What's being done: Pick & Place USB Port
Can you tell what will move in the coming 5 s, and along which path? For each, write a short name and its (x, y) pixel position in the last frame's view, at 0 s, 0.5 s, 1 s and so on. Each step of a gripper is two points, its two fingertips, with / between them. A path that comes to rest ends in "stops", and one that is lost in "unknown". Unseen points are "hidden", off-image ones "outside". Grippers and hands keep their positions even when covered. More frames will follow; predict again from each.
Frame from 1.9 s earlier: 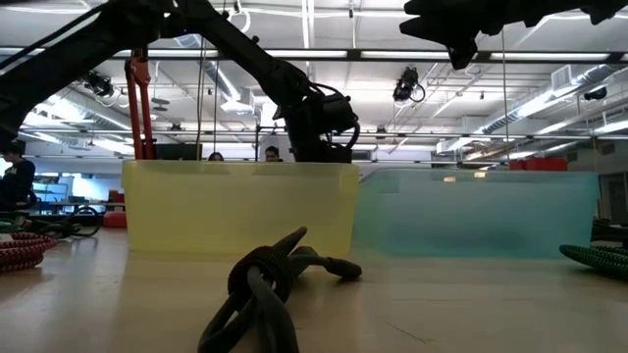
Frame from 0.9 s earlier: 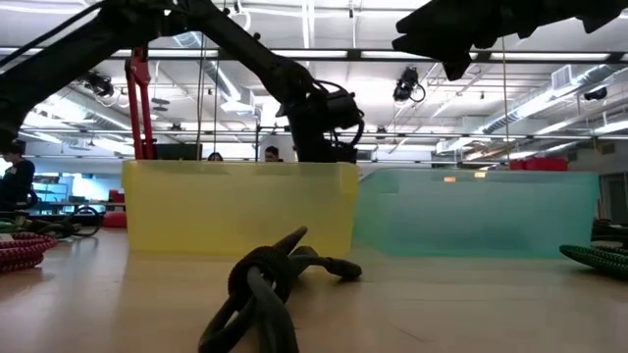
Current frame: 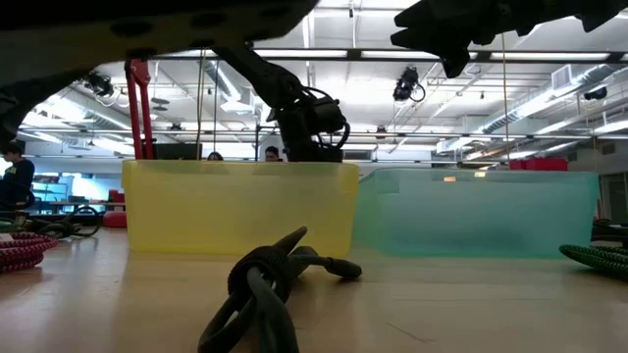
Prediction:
robot's left gripper: (314, 212)/(319, 214) (307, 220)/(311, 220) (303, 225)/(303, 225) (315, 207)/(317, 207) (310, 210)/(311, 210) (298, 228)/(299, 228) (292, 222)/(293, 221) (315, 146)/(316, 145) (305, 55)/(305, 54) (245, 44)/(245, 42) (219, 49)/(219, 47)
robot's right gripper: (397, 23)/(394, 40) (397, 23)/(394, 40) (397, 22)/(393, 39) (396, 26)/(393, 42) (396, 25)/(393, 41) (396, 27)/(394, 43) (397, 27)/(394, 44) (387, 74)/(390, 85) (366, 123)/(370, 131) (339, 159)/(345, 163) (351, 189)/(357, 193)

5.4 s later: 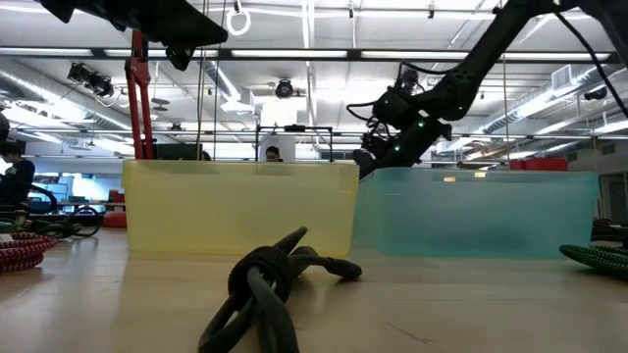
black cable with red strap: hidden hidden hidden hidden hidden hidden hidden hidden (348, 171) (296, 51) (285, 9)
robot's left gripper: (227, 38)/(226, 36) (226, 39)/(225, 37) (226, 39)/(225, 37) (226, 39)/(226, 38) (227, 40)/(226, 38) (227, 40)/(226, 38) (227, 40)/(226, 38) (227, 41)/(227, 40) (229, 46)/(228, 44) (238, 28)/(238, 27) (265, 4)/outside
robot's right gripper: (351, 203)/(363, 206) (351, 222)/(362, 221) (360, 226)/(361, 226) (364, 219)/(364, 219) (349, 209)/(356, 210) (346, 216)/(355, 217) (347, 221)/(355, 219) (351, 222)/(351, 222) (355, 178)/(355, 178) (328, 55)/(328, 55) (311, 1)/(311, 1)

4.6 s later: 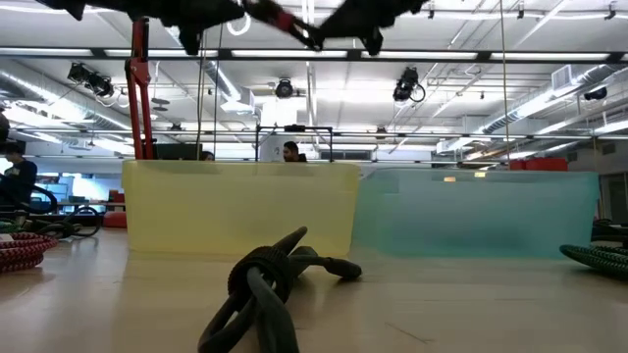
black cable with red strap: (283, 22) (285, 6) (280, 2) (269, 28) (257, 69) (254, 118) (251, 157) hidden hidden hidden hidden
robot's left gripper: (245, 12)/(245, 10) outside outside outside (282, 64)/(282, 59) (281, 149)/(291, 129) (280, 131)/(294, 109) (205, 168)/(220, 151) (106, 168)/(127, 150) (58, 195)/(93, 185) (48, 233)/(86, 231)
robot's right gripper: (320, 30)/(320, 30) (311, 0)/(311, 0) (302, 2)/(302, 2) (304, 13)/(304, 14) (356, 9)/(358, 17) (367, 16)/(368, 24) (368, 19)/(369, 26) (374, 29)/(375, 36) stops

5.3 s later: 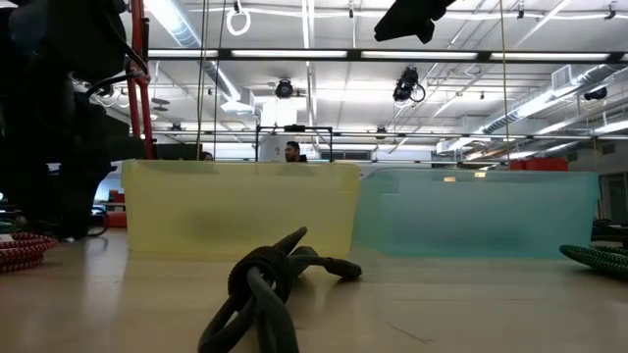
looped black cable: (71, 227) (75, 213) (204, 71) (257, 66) hidden hidden hidden hidden hidden hidden hidden
green braided cable bundle: (4, 227) (4, 227) (4, 227) (4, 227) (4, 227) (4, 227) (4, 227) (4, 227) (4, 227) (6, 227) (39, 171)
robot's left gripper: (50, 241)/(73, 241) (85, 219)/(90, 219) (215, 79)/(219, 75) (267, 76)/(270, 72) (270, 103)/(283, 91) (239, 121)/(253, 109) (52, 144)/(70, 140) outside outside outside (43, 170)/(47, 170)

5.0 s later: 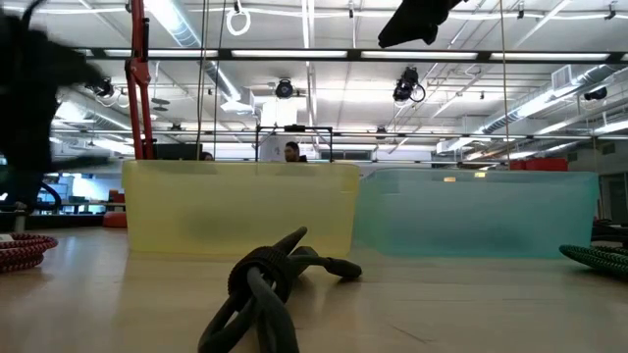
green braided cable bundle: (39, 171) (170, 28) hidden hidden hidden hidden hidden hidden (415, 76) hidden hidden
robot's left gripper: (43, 170)/(47, 170) outside outside outside outside outside outside outside (290, 6)/(299, 3) (288, 9)/(297, 7) (287, 12)/(296, 10)
robot's right gripper: (381, 42)/(381, 47) outside outside outside outside outside outside outside (394, 60)/(394, 61) (414, 127)/(415, 128) (434, 131)/(439, 147)

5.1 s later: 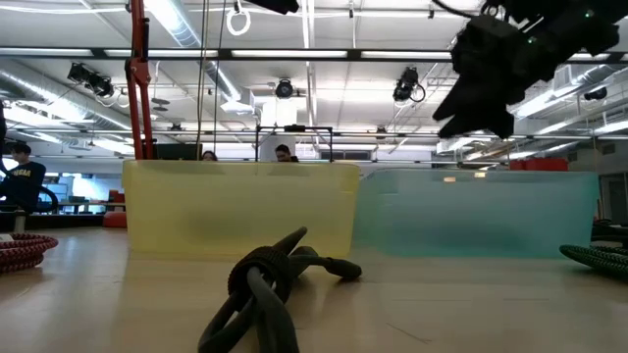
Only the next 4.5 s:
dark cable bundle: (614, 232) (614, 232) (614, 232) (614, 232) (614, 232) (615, 232) (616, 232) (619, 231) (607, 188) hidden
robot's left gripper: (287, 12)/(296, 10) (286, 13)/(295, 11) (284, 16)/(293, 14) (284, 17)/(293, 15) (284, 17)/(293, 15) (284, 17)/(293, 15) (284, 17)/(293, 15) (284, 18)/(293, 15) (285, 17)/(294, 14) outside
robot's right gripper: (435, 118)/(440, 135) (548, 126)/(549, 142) (616, 156)/(614, 169) outside outside outside outside outside outside (500, 31)/(500, 31)

